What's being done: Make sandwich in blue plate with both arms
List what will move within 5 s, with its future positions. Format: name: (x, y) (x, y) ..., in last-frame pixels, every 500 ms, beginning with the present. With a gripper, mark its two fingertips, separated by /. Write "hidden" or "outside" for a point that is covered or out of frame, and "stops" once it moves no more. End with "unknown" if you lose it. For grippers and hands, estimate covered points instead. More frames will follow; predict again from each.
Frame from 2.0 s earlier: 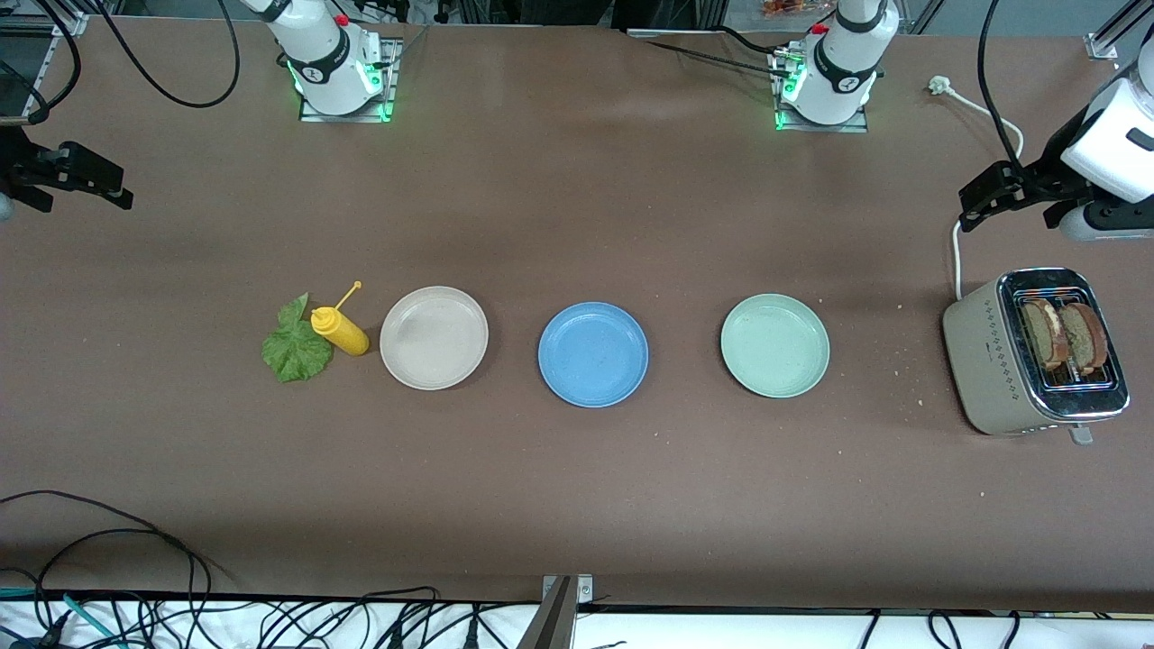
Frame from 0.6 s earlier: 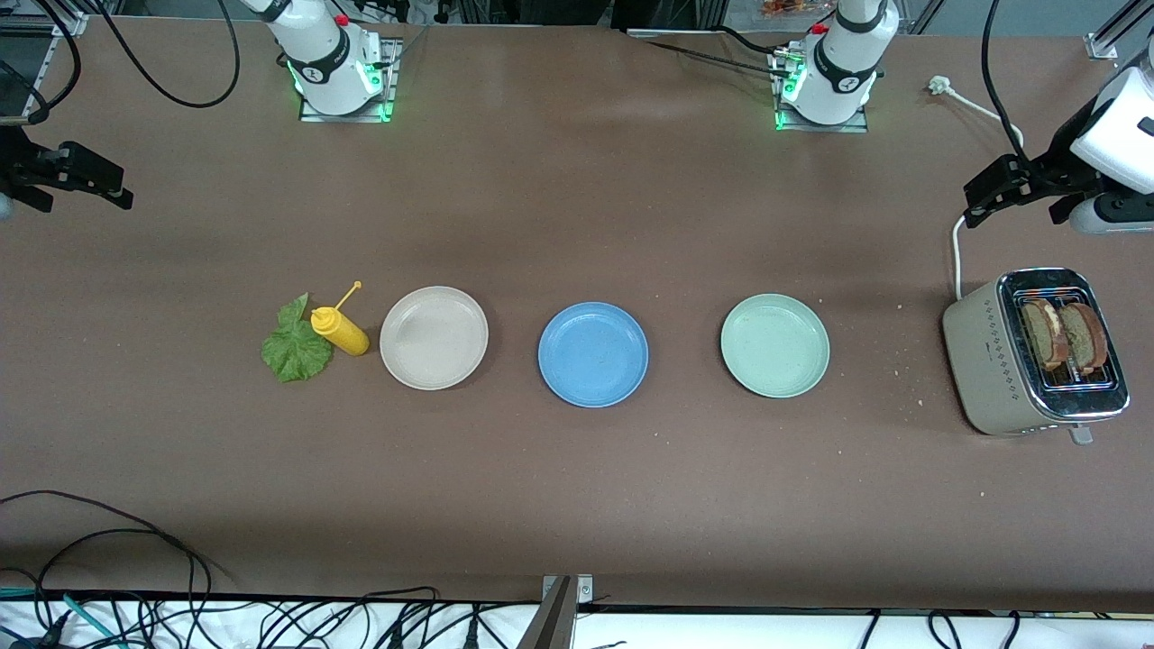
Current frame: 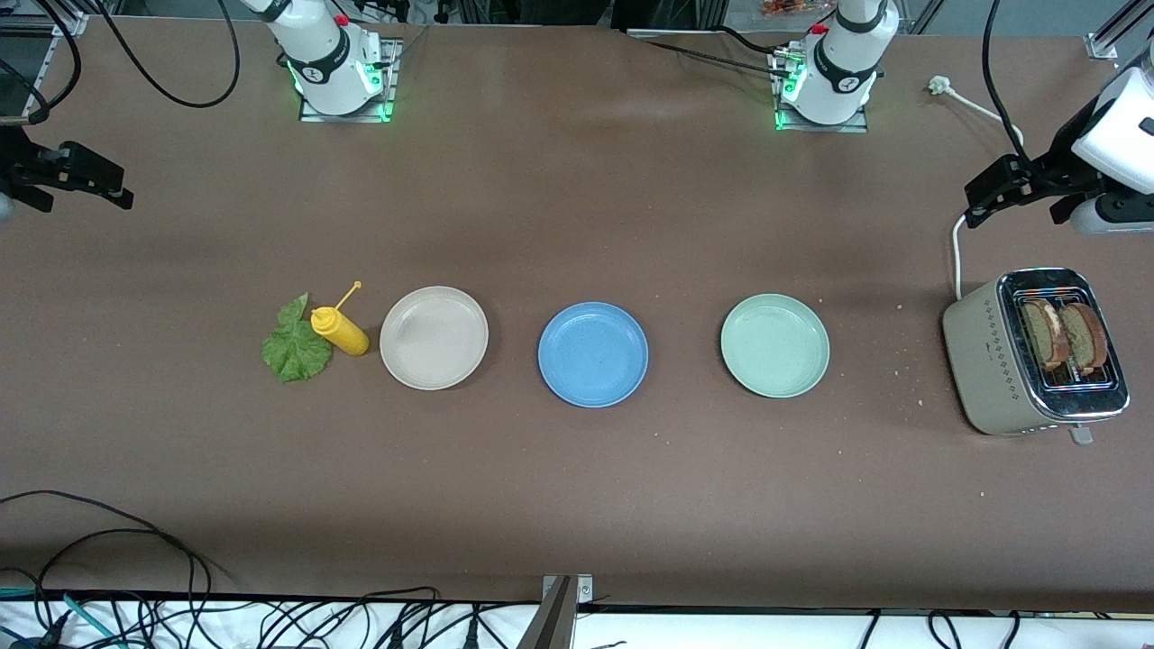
robot's left gripper: (971, 220)/(1050, 216) (965, 225)/(1043, 222) (963, 233)/(1040, 229) (966, 238)/(1042, 234) (966, 239)/(1042, 234) (966, 239)/(1042, 234) (966, 239)/(1042, 234) (979, 247)/(1055, 242) (1014, 266)/(1087, 255) (1023, 316)/(1086, 304) (1018, 331)/(1078, 318)

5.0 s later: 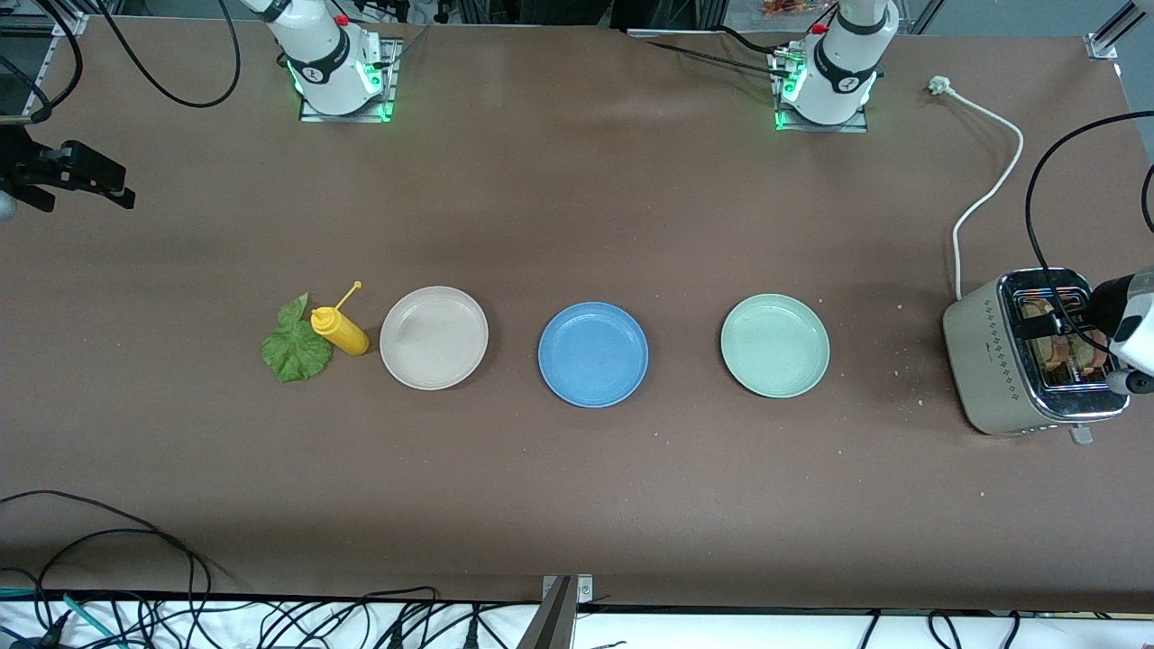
slice of toasted bread: (1040, 335) (1040, 335) (1040, 335) (1046, 335) (1090, 321) (1045, 319) (974, 321) (879, 327) (744, 339) (639, 364) (590, 373)
robot's left gripper: (1017, 330)/(1078, 317) (1016, 339)/(1073, 325) (1019, 338)/(1056, 329) (1042, 333)/(1049, 332) (1103, 307)/(1108, 306) (1141, 269)/(1148, 268) (1064, 284)/(1070, 284) (898, 313)/(902, 314) (760, 325)/(763, 326) (653, 357)/(656, 357) (605, 362)/(608, 362)

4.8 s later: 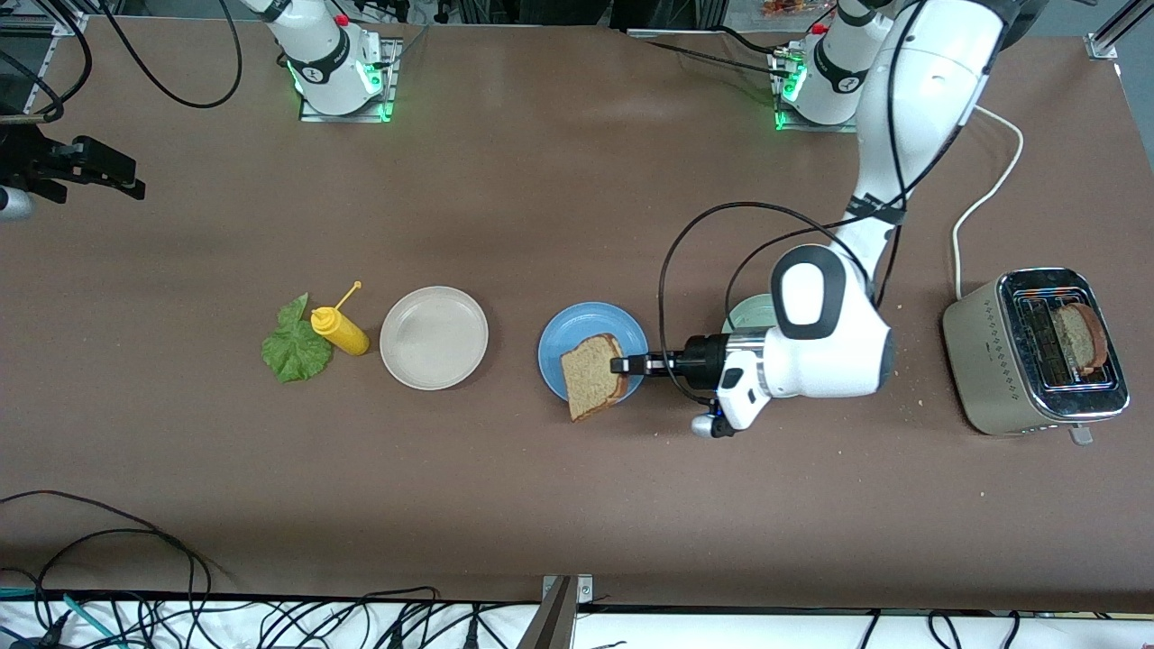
robot's left gripper: (610, 363)/(613, 363) (604, 361)/(606, 361) (595, 353)/(598, 353) (593, 349)/(596, 349) (600, 354)/(603, 354) (606, 355)/(617, 353) (608, 350)/(619, 347) (696, 409)/(722, 397) (767, 400)/(817, 407) (907, 350)/(976, 359) (951, 266)/(1032, 273)
robot's right gripper: (66, 195)/(139, 192) (67, 195)/(139, 191) (67, 194)/(139, 191) (67, 194)/(139, 191) (67, 194)/(139, 191) (68, 193)/(140, 190) (77, 198)/(147, 195) (84, 206)/(153, 202) (113, 238)/(178, 235) (171, 300)/(229, 296) (209, 323)/(261, 320)

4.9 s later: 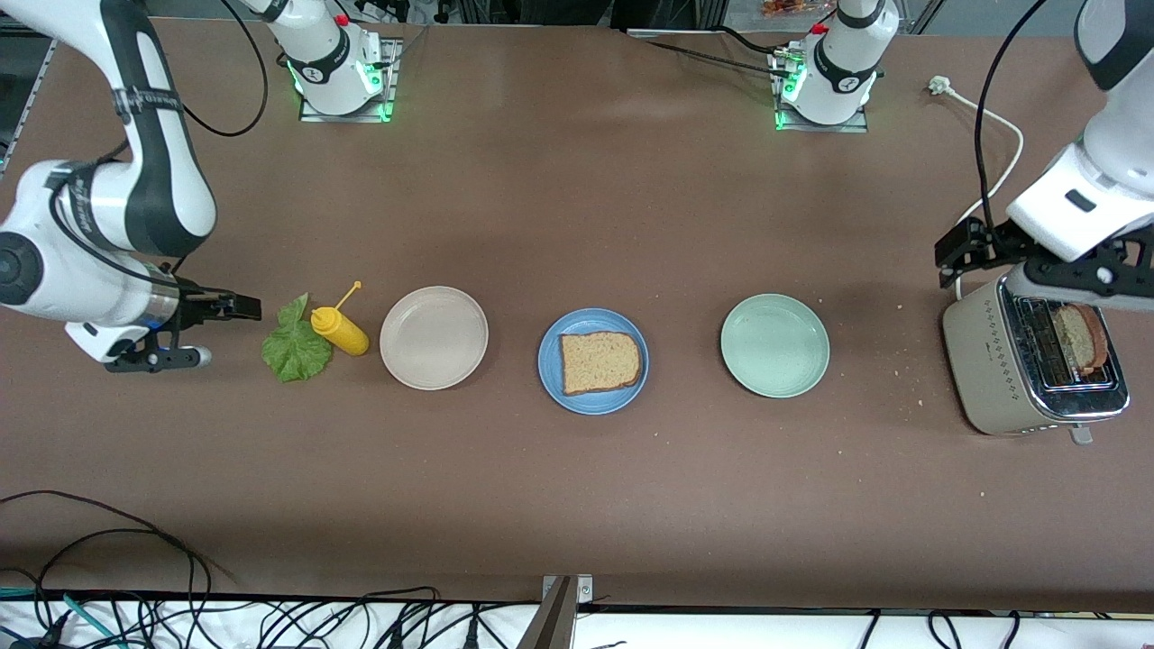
green lettuce leaf: (296, 344) (297, 342) (299, 339) (299, 337) (298, 335) (260, 322) (266, 296) (393, 290) (508, 310) (573, 333) (591, 358)
robot's left gripper: (945, 281)/(1026, 291) (964, 205)/(1044, 207) (978, 202)/(1055, 200) (949, 210)/(1026, 212) (961, 211)/(1041, 213) (952, 213)/(1031, 215) (942, 211)/(1021, 215) (944, 211)/(1024, 215) stops
robot's right gripper: (200, 318)/(254, 315) (246, 338)/(295, 334) (274, 343)/(312, 339) (290, 343)/(297, 342) (288, 345)/(294, 344) (251, 330)/(257, 330) (248, 303)/(255, 302) (389, 296)/(396, 296) (516, 304)/(523, 305) (571, 357)/(578, 357) (571, 364)/(594, 363)

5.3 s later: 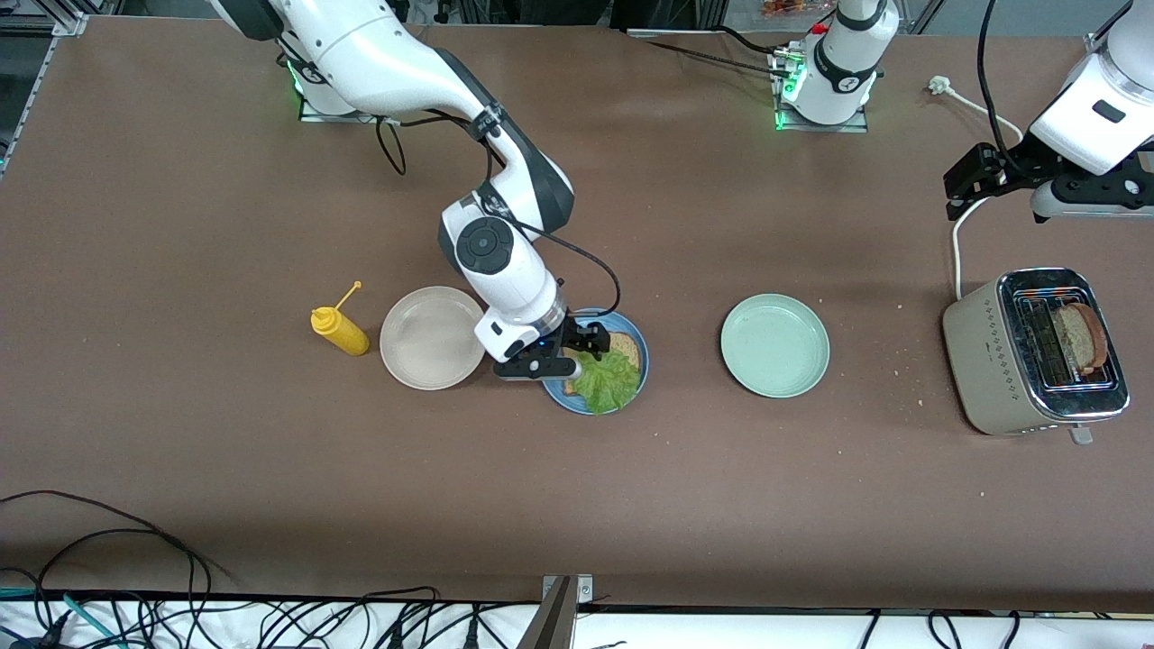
robot's right gripper: (549, 358)/(595, 358) (473, 344)/(528, 338) (315, 307)/(378, 293) (192, 248)/(261, 239) (158, 229)/(234, 222) (154, 237)/(227, 229) (114, 224)/(184, 221) (112, 212)/(184, 208) stops

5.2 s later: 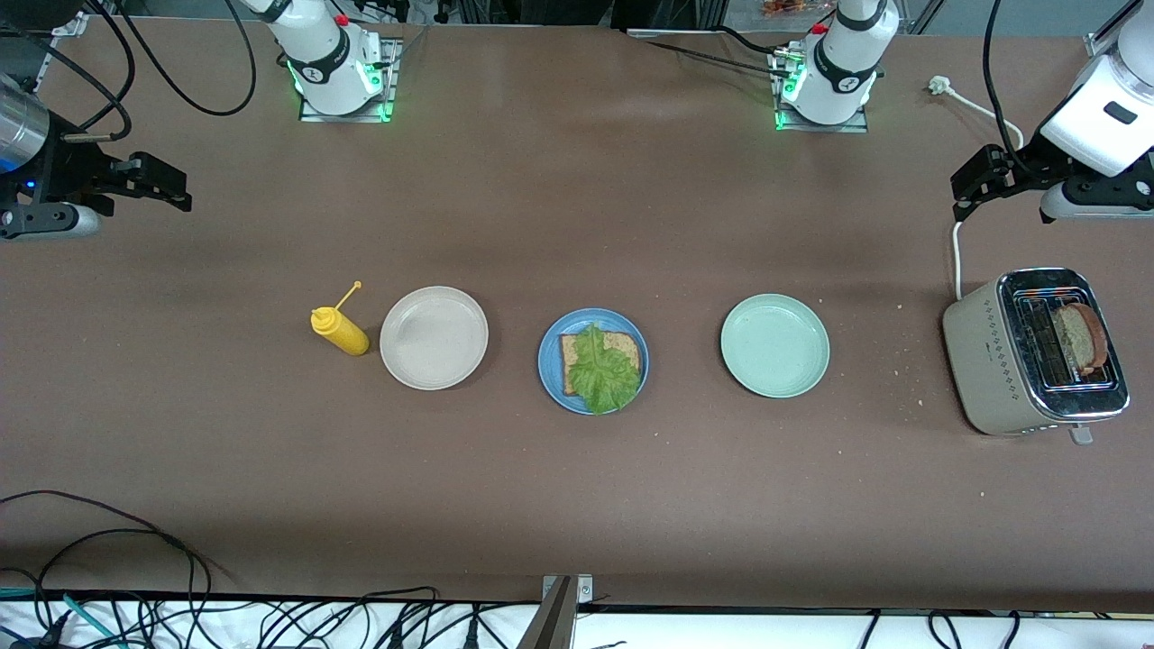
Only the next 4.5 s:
robot's right gripper: (113, 209)/(185, 205) (114, 209)/(186, 205) (151, 257)/(214, 249) (194, 311)/(238, 289) (258, 342)/(280, 307) (302, 348)/(312, 304) (321, 352)/(325, 306) (333, 353)/(334, 310) (344, 340)/(344, 315) (341, 335)/(341, 331)

